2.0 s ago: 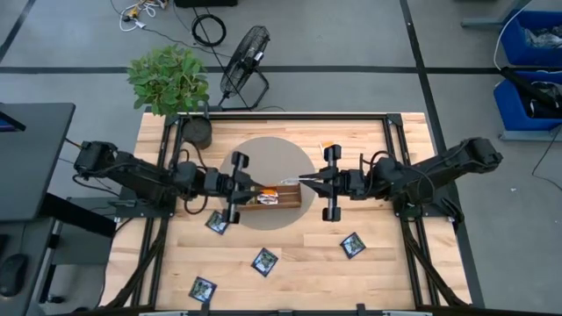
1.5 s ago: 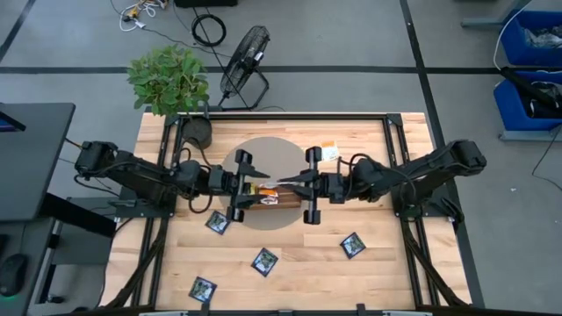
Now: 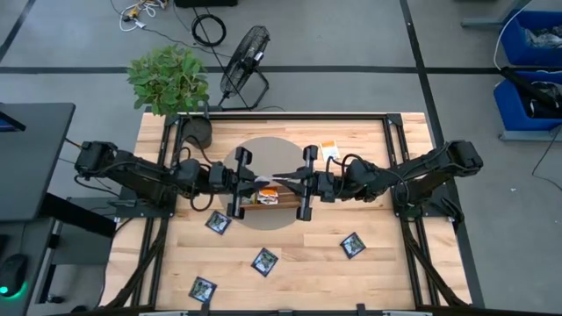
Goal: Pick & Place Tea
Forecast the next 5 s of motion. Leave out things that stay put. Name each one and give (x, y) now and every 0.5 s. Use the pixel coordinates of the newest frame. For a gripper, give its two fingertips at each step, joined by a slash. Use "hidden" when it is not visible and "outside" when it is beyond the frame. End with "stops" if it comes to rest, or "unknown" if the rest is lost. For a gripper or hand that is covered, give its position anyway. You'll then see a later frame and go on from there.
white and orange tea packet: (265, 179) (267, 180) (268, 181) (270, 182) (273, 185) (274, 188) stops
robot's left gripper: (269, 183)/(269, 184) (274, 188)/(274, 188) (274, 189)/(274, 189) (267, 184)/(267, 184) (269, 188)/(269, 188) (271, 189)/(271, 189) (268, 193)/(268, 193) (266, 193)/(266, 193) (266, 192)/(266, 193) (266, 189)/(266, 196) (266, 192)/(267, 198)
robot's right gripper: (273, 176)/(273, 176) (278, 178)/(280, 168) (288, 183)/(289, 172) (286, 185)/(286, 174) (284, 192)/(283, 181) (285, 197)/(284, 186) stops

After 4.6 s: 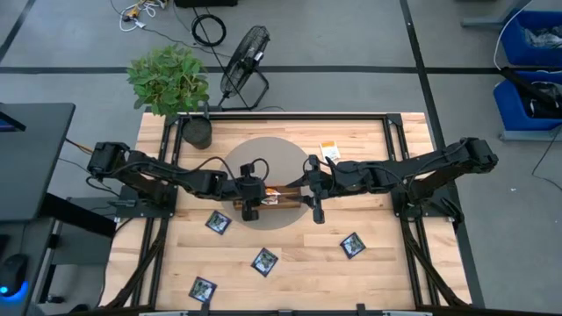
robot's left gripper: (267, 188)/(268, 196) (266, 192)/(267, 197) (269, 191)/(269, 192) (269, 192)/(269, 192) (270, 193)/(270, 193) (270, 193)/(270, 194) (266, 194)/(266, 194) (266, 194)/(266, 194) (265, 193)/(265, 195) (265, 188)/(266, 197) (260, 178)/(262, 186)
robot's right gripper: (286, 197)/(286, 186) (286, 196)/(286, 186) (286, 196)/(286, 186) (286, 196)/(286, 186) (286, 196)/(286, 186) (286, 196)/(286, 186) (286, 196)/(286, 186) (286, 196)/(286, 186) (286, 196)/(286, 186) (286, 196)/(286, 186) (298, 177)/(300, 168)

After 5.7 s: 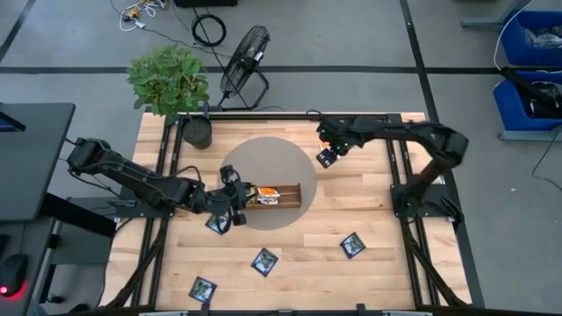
white and orange tea packet: (329, 151) (329, 151) (329, 151) (330, 149) (331, 147) (303, 137) (293, 142) (282, 147) stops
robot's left gripper: (255, 186)/(257, 193) (255, 187)/(257, 194) (255, 187)/(257, 194) (256, 187)/(257, 194) (255, 187)/(257, 194) (262, 183)/(264, 191) (266, 172)/(269, 179) (267, 161)/(271, 169) (269, 154)/(273, 164) (273, 153)/(277, 163) (273, 153)/(275, 157)
robot's right gripper: (328, 157)/(337, 150) (329, 157)/(339, 149) (334, 158)/(344, 152) (332, 157)/(337, 154) (333, 150)/(333, 149) (305, 143)/(305, 143) (289, 150)/(289, 150) (279, 156)/(279, 156) stops

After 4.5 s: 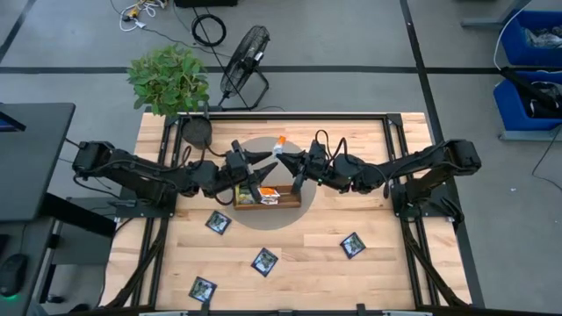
white and orange tea packet: (278, 147) (278, 147) (279, 151) (281, 159) (283, 167) (275, 175) (265, 182) (261, 182) (261, 182) (261, 182) (273, 181)
robot's left gripper: (273, 153)/(277, 163) (273, 153)/(275, 157) (275, 157)/(275, 157) (274, 158)/(274, 158) (273, 170)/(273, 170) (264, 178)/(264, 178) (259, 184)/(259, 184) (258, 184)/(258, 184) (257, 182)/(257, 182) stops
robot's right gripper: (277, 155)/(277, 155) (277, 155)/(277, 155) (277, 158)/(278, 157) (280, 167)/(285, 156) (290, 173)/(295, 158) (290, 181)/(291, 168) (268, 186)/(267, 174) (265, 187)/(264, 175) (265, 186)/(265, 179) (265, 181)/(265, 181) (275, 175)/(275, 175)

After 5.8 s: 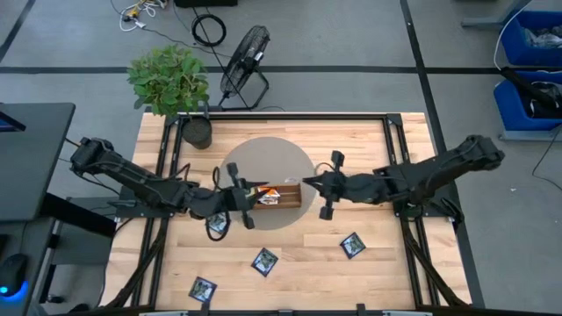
white and orange tea packet: (295, 180) (284, 181) (274, 180) (272, 181) (271, 183) (271, 182) (273, 181) (274, 182) (272, 180) (267, 181) (266, 183)
robot's left gripper: (269, 183)/(271, 189) (263, 179)/(265, 185) (265, 180)/(267, 186) (264, 173)/(267, 187) (265, 174)/(267, 189) (266, 174)/(267, 180) (269, 180)/(269, 180) (269, 180)/(269, 180) (269, 182)/(269, 182) (262, 180)/(262, 180) (258, 184)/(258, 184)
robot's right gripper: (302, 179)/(302, 179) (302, 180)/(302, 180) (283, 181)/(283, 181) (283, 184)/(283, 184) (282, 184)/(282, 184) (281, 183)/(281, 183) (280, 187)/(280, 184) (285, 189)/(286, 179) stops

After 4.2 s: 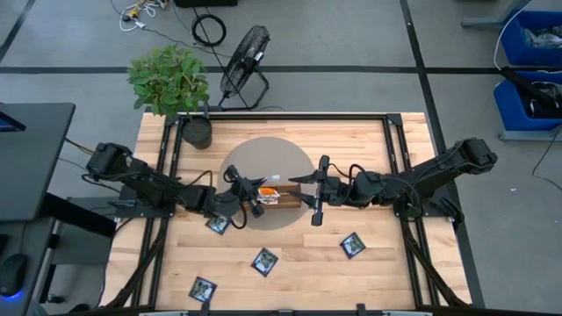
white and orange tea packet: (270, 179) (265, 182) (266, 184) (266, 185) (267, 186) (268, 187) (267, 189) stops
robot's left gripper: (266, 180)/(266, 180) (260, 182)/(260, 182) (259, 184)/(259, 184) (261, 183)/(261, 183) (263, 185)/(263, 186) (264, 188)/(264, 188) (263, 188)/(263, 189) (263, 190)/(266, 195) (263, 191)/(267, 201) (256, 184)/(261, 195) (254, 194)/(258, 205)
robot's right gripper: (287, 191)/(288, 180) (287, 191)/(288, 180) (287, 191)/(288, 180) (287, 191)/(288, 180) (287, 192)/(288, 181) (287, 192)/(288, 181) (286, 192)/(288, 182) (286, 192)/(288, 182) (286, 189)/(288, 178) (293, 197)/(295, 188) (338, 242)/(341, 234)

